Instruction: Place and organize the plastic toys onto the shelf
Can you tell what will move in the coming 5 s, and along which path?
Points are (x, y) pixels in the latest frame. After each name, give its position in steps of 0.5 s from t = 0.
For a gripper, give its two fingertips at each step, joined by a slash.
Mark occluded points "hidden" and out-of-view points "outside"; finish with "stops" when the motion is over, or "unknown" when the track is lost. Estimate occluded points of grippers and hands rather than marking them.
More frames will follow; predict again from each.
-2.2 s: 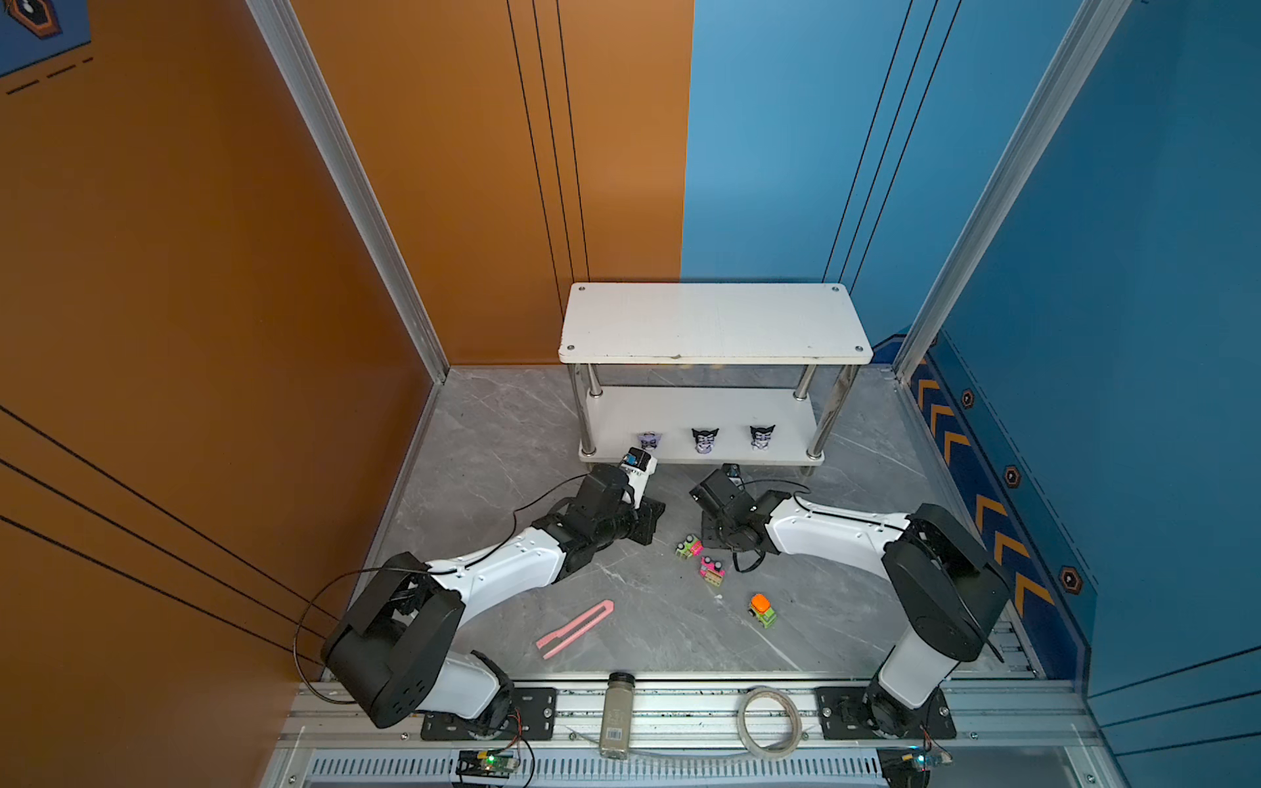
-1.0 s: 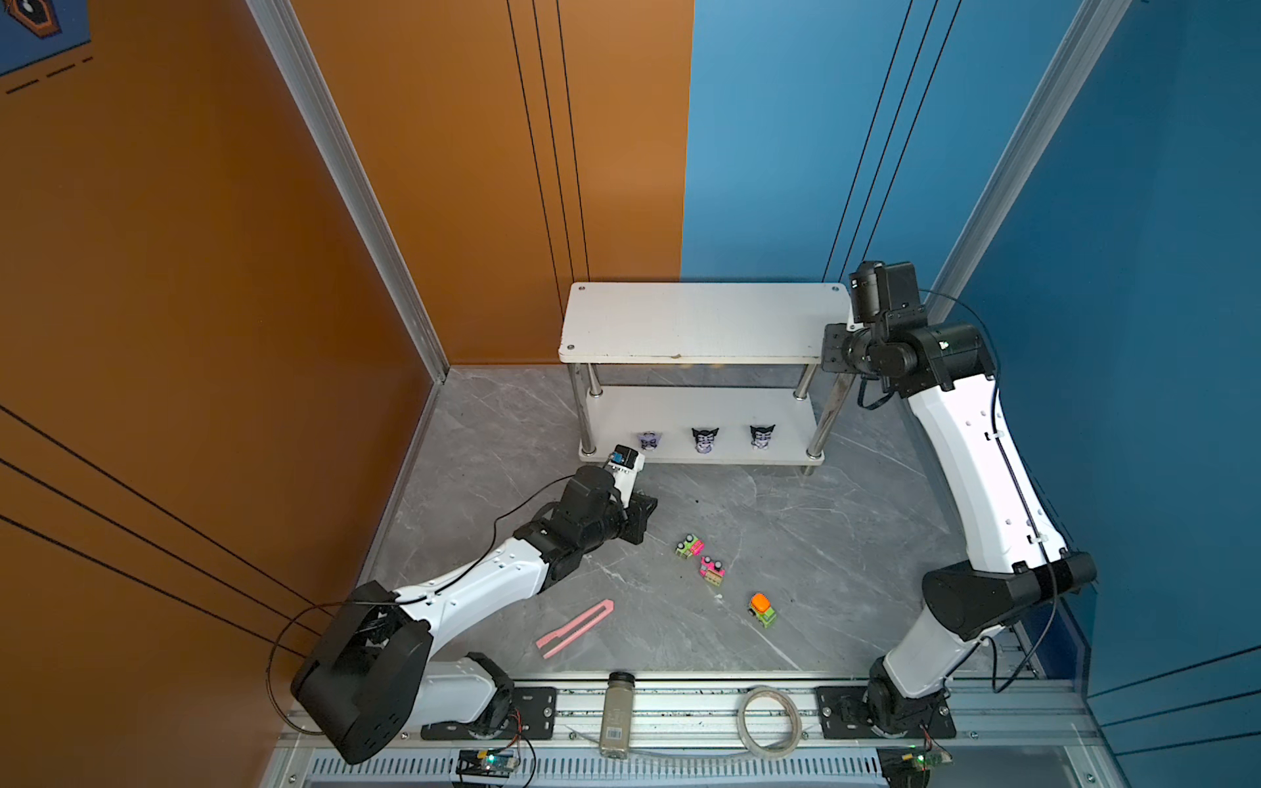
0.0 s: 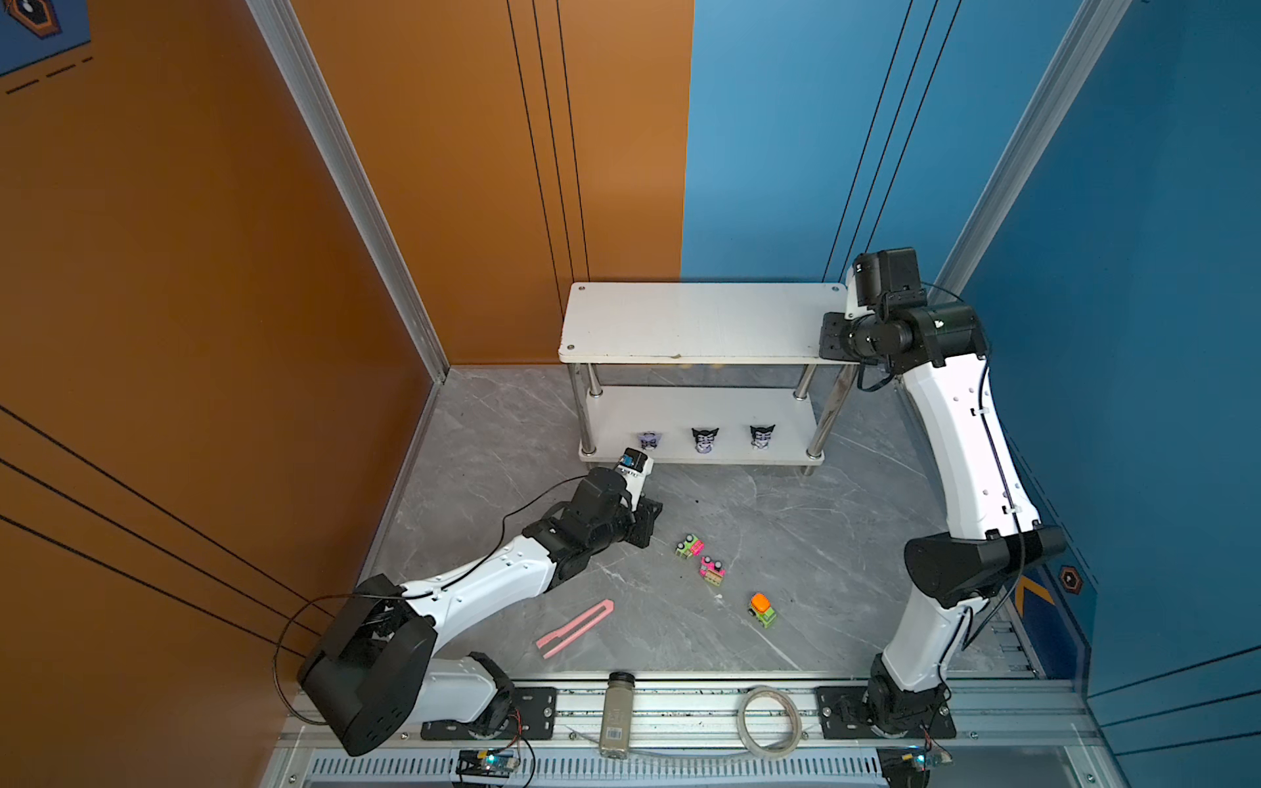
robot's right gripper: (824, 339)/(849, 341) (823, 339)/(855, 342) (856, 430)/(891, 433) (779, 547)/(795, 544) (745, 612)/(775, 600) (752, 622)/(767, 616) (746, 580)/(760, 576) (739, 574)/(766, 567) (744, 567)/(760, 565) (754, 539)/(767, 538) (776, 376)/(792, 374)

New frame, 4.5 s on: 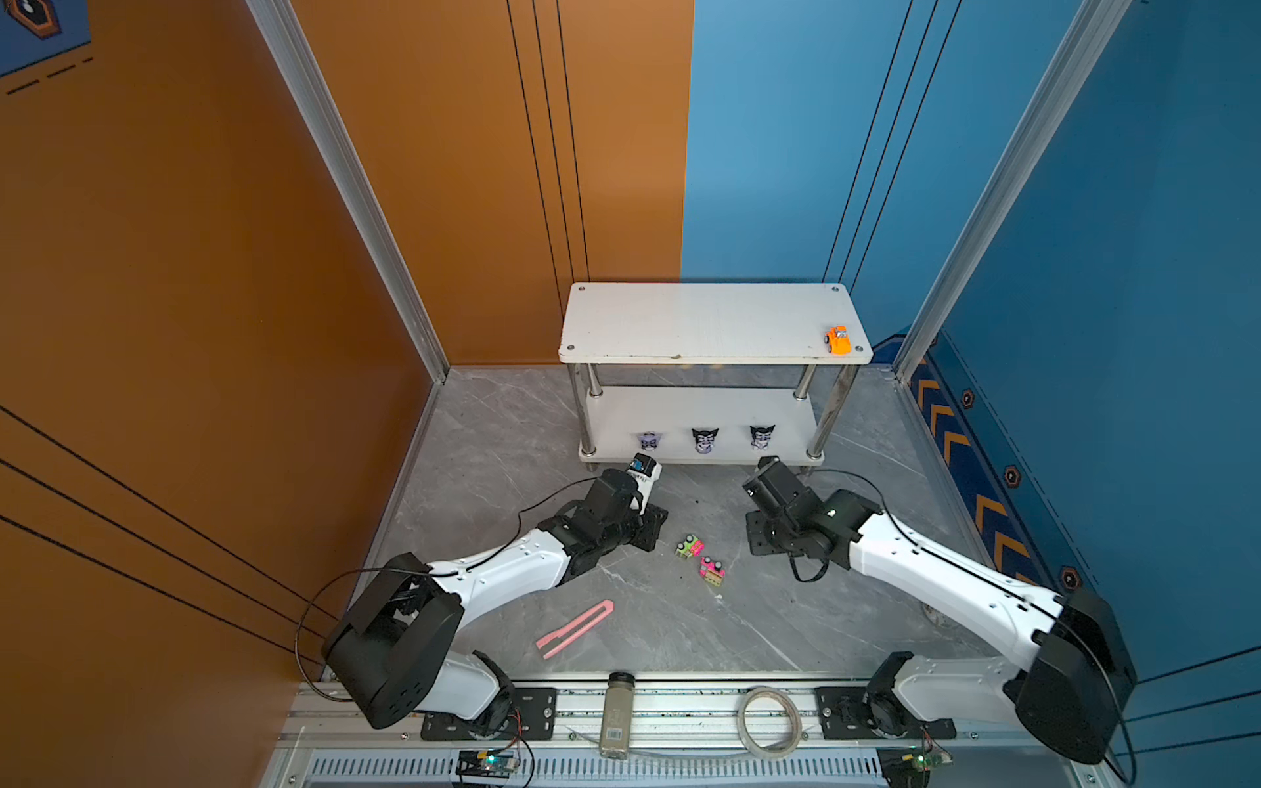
robot's right gripper: (755, 531)/(768, 530) (776, 368)/(792, 367) (762, 344)/(777, 342) (763, 348)/(777, 346) (766, 344)/(780, 344) (759, 341)/(781, 341) (756, 340)/(781, 340) (753, 341)/(779, 341) (751, 342)/(775, 342) (773, 351)/(800, 350) (881, 350)/(883, 350)

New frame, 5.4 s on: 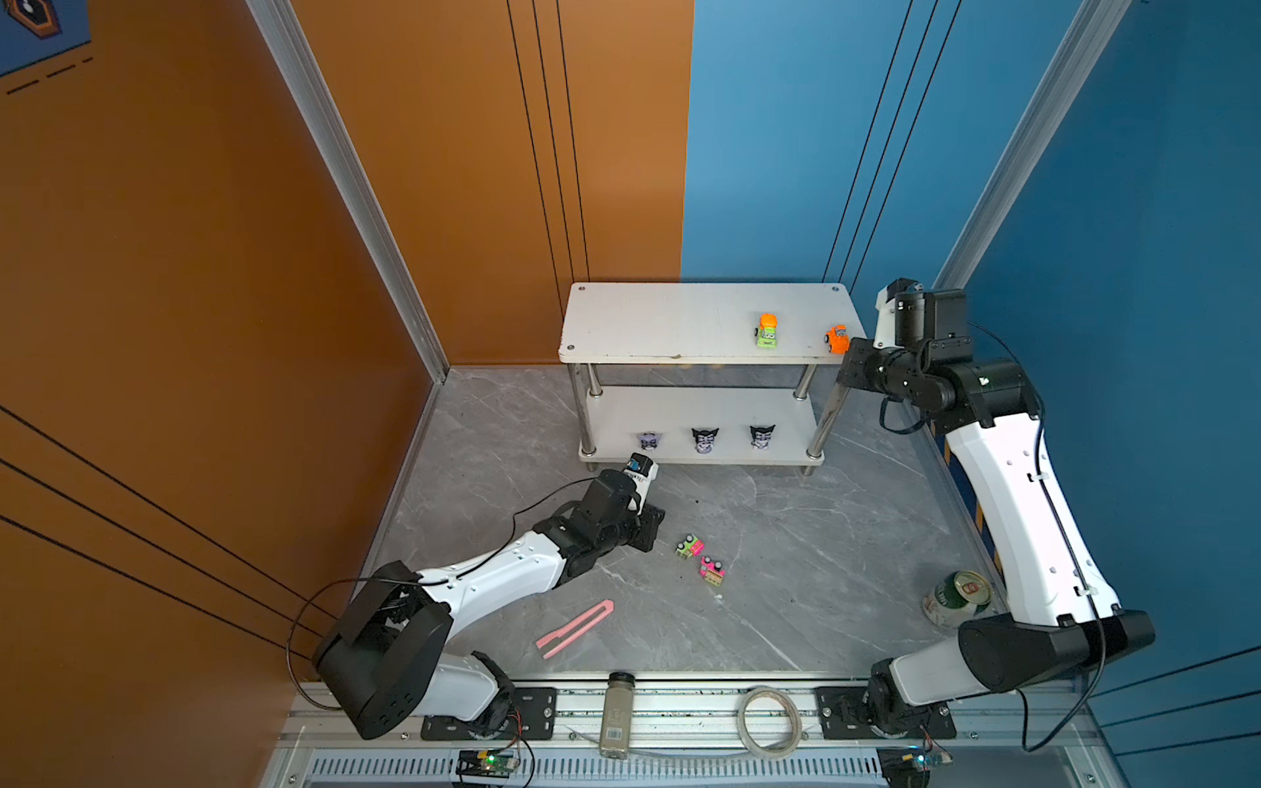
robot's right gripper: (850, 359)/(852, 360) (845, 356)/(846, 356) (843, 350)/(845, 350) (841, 349)/(843, 350) (799, 417)/(801, 417) (728, 556)/(729, 556) (706, 559)/(708, 558) (708, 559)/(709, 558) (724, 544)/(725, 543) (717, 542)/(718, 542) (727, 566)/(729, 566)

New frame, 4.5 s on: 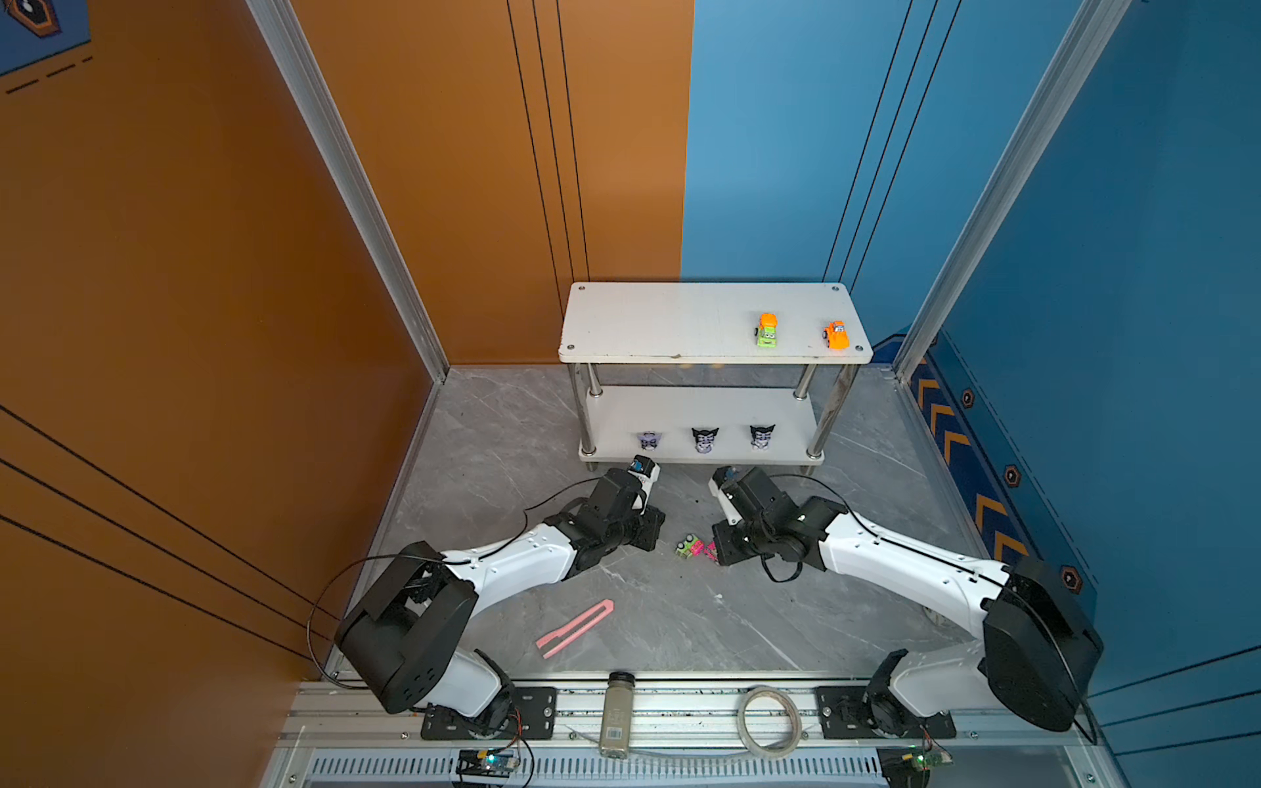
pink toy truck with green stripes: (713, 552) (713, 552) (713, 552) hidden hidden (736, 512) (735, 513) (735, 516) (734, 518) (733, 520) hidden
robot's left gripper: (653, 515)/(663, 518) (661, 510)/(675, 514) (672, 512)/(687, 519) (679, 510)/(694, 516) (679, 510)/(694, 516) (692, 509)/(711, 519) (700, 506)/(717, 515) (695, 513)/(712, 522) (695, 513)/(713, 522) (715, 515)/(738, 528) (729, 523)/(747, 534)
robot's right gripper: (716, 542)/(718, 542) (727, 566)/(729, 566) (723, 536)/(724, 536) (707, 552)/(709, 552) (730, 539)/(731, 539) (747, 521)/(748, 521) (744, 507)/(746, 507) (733, 512)/(734, 512) (749, 543)/(750, 543) (769, 537)/(771, 537) (775, 535)/(776, 535)

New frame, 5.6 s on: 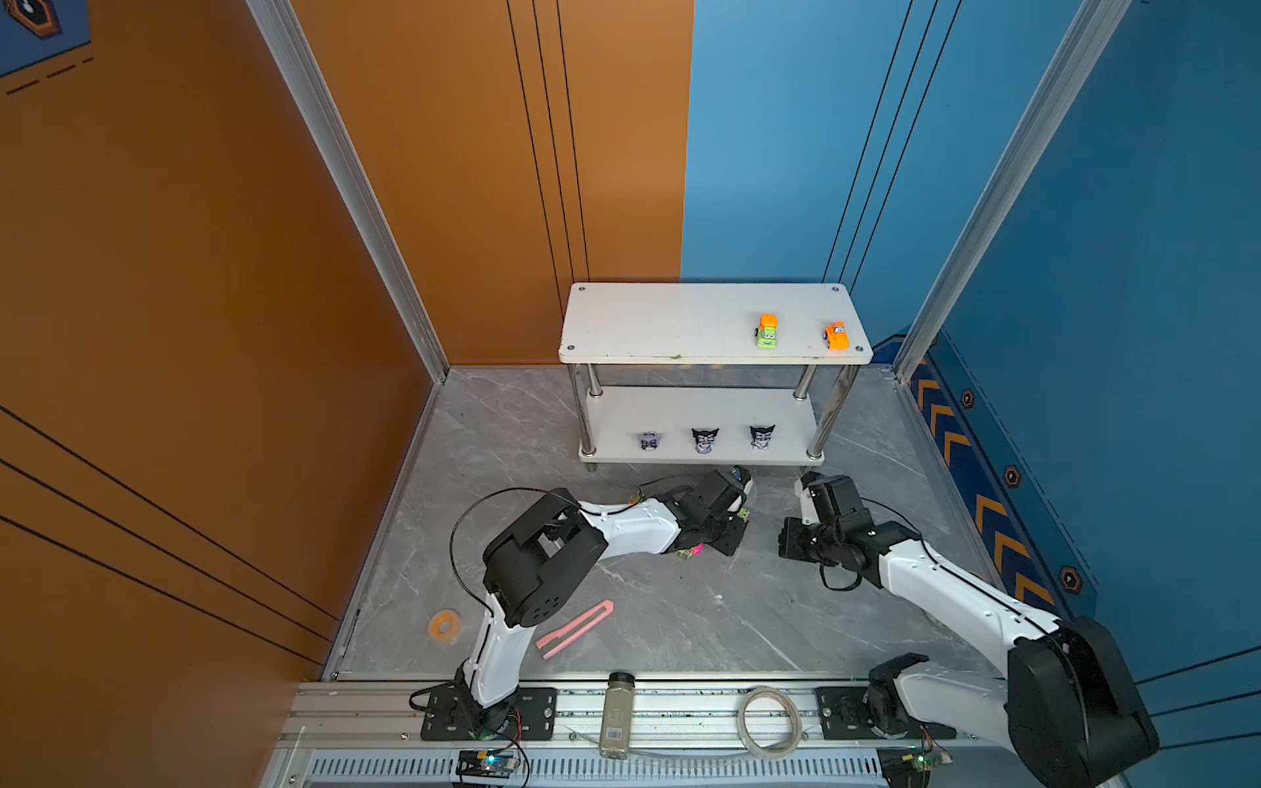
pink toy truck with green stripes: (735, 518) (723, 477) (707, 422) hidden hidden hidden hidden hidden hidden (707, 333) (707, 333)
robot's left gripper: (732, 527)/(742, 533) (730, 524)/(741, 531) (683, 409)/(698, 414) (688, 353)/(703, 355) (693, 345)/(708, 347) (700, 345)/(714, 347) (699, 345)/(717, 347) (693, 339)/(725, 343) (678, 334)/(715, 341) (615, 459)/(634, 464) (632, 482)/(646, 483)
robot's right gripper: (780, 539)/(781, 539) (783, 545)/(784, 545) (777, 554)/(778, 554) (773, 554)/(774, 555) (772, 554)/(773, 555) (770, 555)/(771, 555) (770, 555)/(771, 555) (769, 555)/(770, 555) (769, 554)/(770, 555) (766, 554)/(767, 554) (735, 561)/(736, 561)

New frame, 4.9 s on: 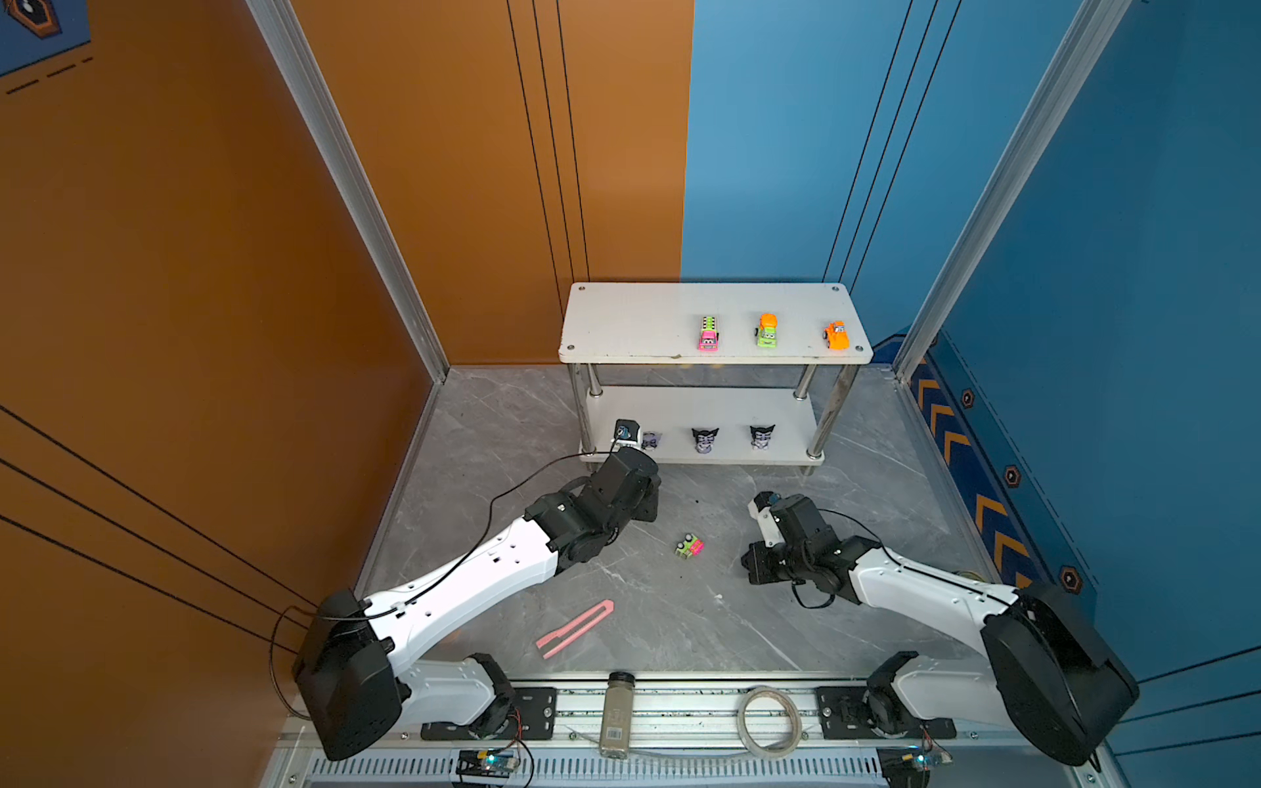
robot's left gripper: (633, 476)/(648, 478) (617, 491)/(631, 490) (604, 493)/(617, 491) (593, 502)/(606, 499) (620, 514)/(632, 513) (690, 521)/(690, 521) (692, 537)/(692, 537) (680, 536)/(680, 536) (653, 546)/(660, 547) (649, 555)/(680, 565) (667, 548)/(687, 557)
robot's right gripper: (743, 562)/(744, 562) (699, 545)/(701, 545) (679, 533)/(680, 533) (659, 539)/(660, 538) (670, 513)/(671, 512) (766, 522)/(767, 522) stops

